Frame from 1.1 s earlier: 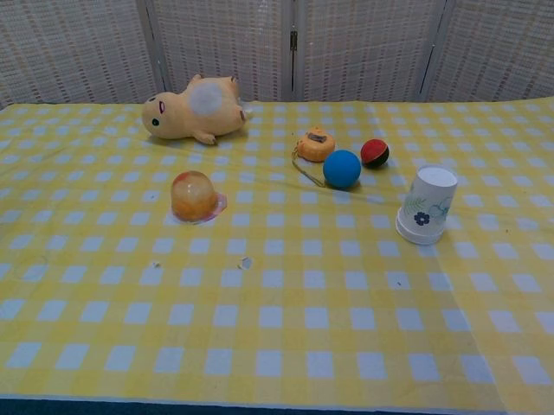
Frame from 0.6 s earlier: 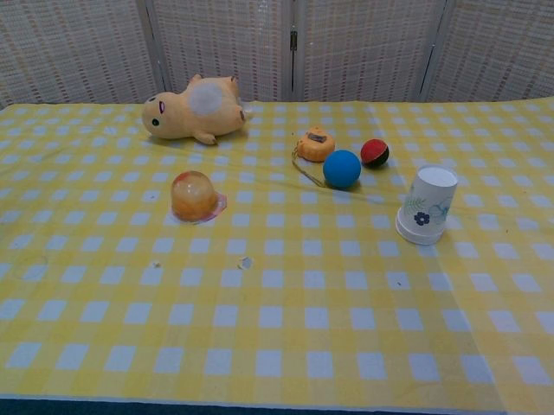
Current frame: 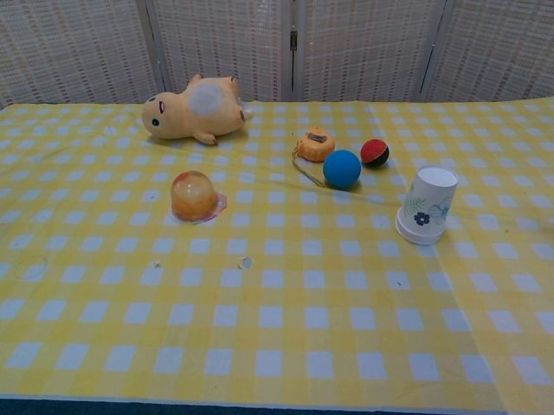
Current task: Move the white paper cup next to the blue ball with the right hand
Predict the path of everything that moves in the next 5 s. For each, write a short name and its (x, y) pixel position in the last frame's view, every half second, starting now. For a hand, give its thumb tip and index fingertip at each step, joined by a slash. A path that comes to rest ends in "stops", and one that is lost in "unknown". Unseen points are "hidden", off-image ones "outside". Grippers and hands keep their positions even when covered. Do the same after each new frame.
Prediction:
white paper cup with dark flower print: (428, 201) (428, 201) (429, 201) (429, 200) (428, 200) (432, 177) (432, 183) (420, 154) (386, 169) (376, 199) (372, 208)
white paper cup with light blue flowers and text: (426, 208) (426, 208) (426, 208) (426, 208) (425, 208) (428, 186) (420, 206) (416, 208) stops
silver and black robot hand: outside (500, 182)/(451, 131) (459, 185)/(420, 150) (452, 188)/(417, 162) (449, 188)/(417, 167) (457, 164)/(424, 143) (457, 171)/(424, 148) (448, 141)/(412, 117) (411, 156)/(376, 134) (395, 187)/(365, 167) (393, 193)/(359, 166)

